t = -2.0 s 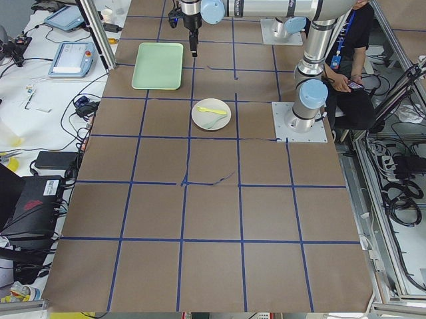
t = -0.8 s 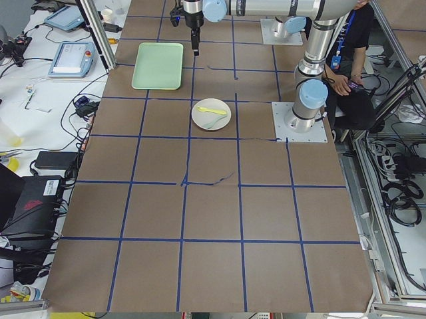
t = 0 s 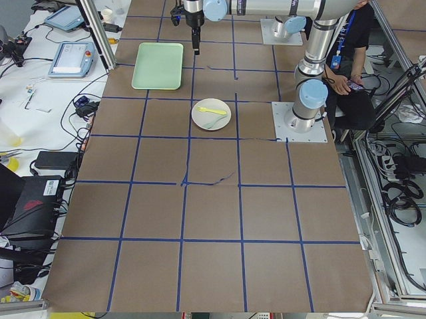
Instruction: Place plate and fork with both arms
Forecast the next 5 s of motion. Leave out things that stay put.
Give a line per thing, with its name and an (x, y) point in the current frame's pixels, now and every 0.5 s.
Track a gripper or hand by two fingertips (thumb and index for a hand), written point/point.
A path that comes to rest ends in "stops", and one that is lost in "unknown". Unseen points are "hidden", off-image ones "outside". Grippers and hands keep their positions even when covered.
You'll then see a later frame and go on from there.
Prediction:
white round plate: (211, 114) (211, 114) (211, 114) (211, 114) (211, 114) (211, 114) (211, 114) (211, 114) (205, 108) (190, 90) (175, 75)
yellow plastic fork: (212, 110) (212, 110) (212, 110) (212, 110) (212, 110) (212, 110) (212, 110) (212, 112) (207, 107) (191, 89) hidden
hand on the left: (348, 84)/(351, 91) (348, 83)/(351, 90) (349, 82)/(352, 89) (351, 82)/(353, 88) (351, 82)/(353, 88) (350, 82)/(351, 90) (349, 82)/(349, 92) (347, 83)/(347, 94) (346, 84)/(348, 95) (348, 84)/(350, 94) (349, 94)/(350, 103)
hand on the right: (354, 81)/(361, 86) (354, 80)/(361, 86) (353, 81)/(360, 86) (353, 81)/(360, 86) (353, 81)/(360, 86) (353, 81)/(361, 86) (353, 80)/(362, 86) (354, 80)/(362, 86) (355, 80)/(362, 87) (356, 81)/(360, 87) (353, 88)/(356, 95)
robot's left gripper: (197, 55)/(198, 43) (197, 55)/(198, 44) (200, 73)/(199, 60) (210, 105)/(205, 92) (220, 128)/(214, 115) (226, 132)/(221, 122) (227, 133)/(223, 124) (224, 131)/(223, 129) (212, 128)/(212, 127) (197, 107)/(196, 106) (174, 83)/(174, 83)

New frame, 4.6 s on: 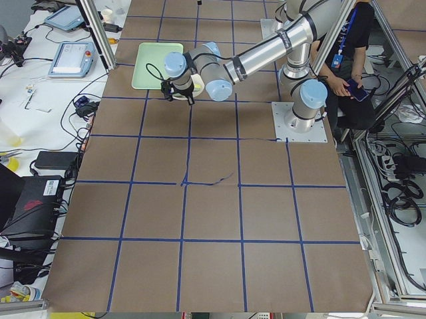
white round plate: (186, 85) (171, 71) (158, 58) (158, 63) stops
dark smartphone: (357, 90) hidden hidden hidden hidden (374, 112) (377, 97) (376, 84) (367, 87) (358, 91) (356, 97)
hand on the left: (349, 84)/(351, 94) (349, 98)/(349, 107) (349, 111)/(347, 119) (347, 120)/(341, 128) (350, 123)/(346, 131) (353, 127)/(351, 134) (351, 125)/(348, 132) (349, 119)/(344, 126) (350, 113)/(346, 122) (351, 108)/(348, 117) (351, 110)/(348, 118)
hand on the right: (356, 81)/(360, 87) (352, 91)/(355, 98) (349, 100)/(350, 108) (347, 108)/(347, 117) (357, 107)/(355, 118) (368, 107)/(363, 118) (376, 92)/(370, 103) (376, 78)/(371, 90) (367, 81)/(363, 94) (359, 84)/(355, 97) (358, 89)/(356, 101)
robot's left gripper: (191, 99)/(191, 99) (169, 79)/(169, 78) (162, 72)/(162, 72) (163, 75)/(163, 74) (164, 77)/(162, 70) (162, 85)/(161, 71) (168, 96)/(169, 83) (171, 98)/(173, 85) stops
robot's right gripper: (200, 5)/outside (199, 6)/outside (199, 7)/outside (198, 9)/outside (190, 12)/(191, 2) (169, 26)/(173, 17) (155, 41)/(160, 33) (151, 50)/(157, 45) (154, 61)/(160, 56) (156, 63)/(162, 59) (159, 64)/(163, 61)

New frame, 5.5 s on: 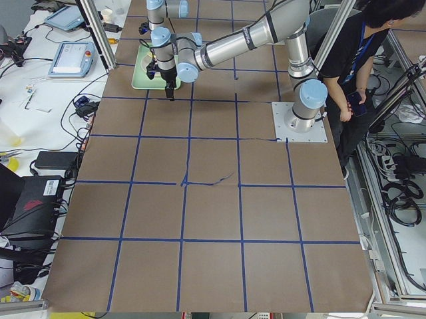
robot's left gripper: (173, 101)/(175, 88) (172, 100)/(174, 87) (173, 98)/(175, 86) (174, 98)/(176, 86) (175, 92)/(177, 80) (185, 82)/(187, 70) (193, 68)/(194, 56) (201, 59)/(202, 47) (205, 55)/(206, 43) stops
robot's right gripper: (159, 60)/(161, 59) (158, 47)/(159, 46) (164, 46)/(165, 44) (164, 51)/(164, 49) (166, 42)/(166, 34) (182, 19)/(182, 9) (197, 2)/outside stops

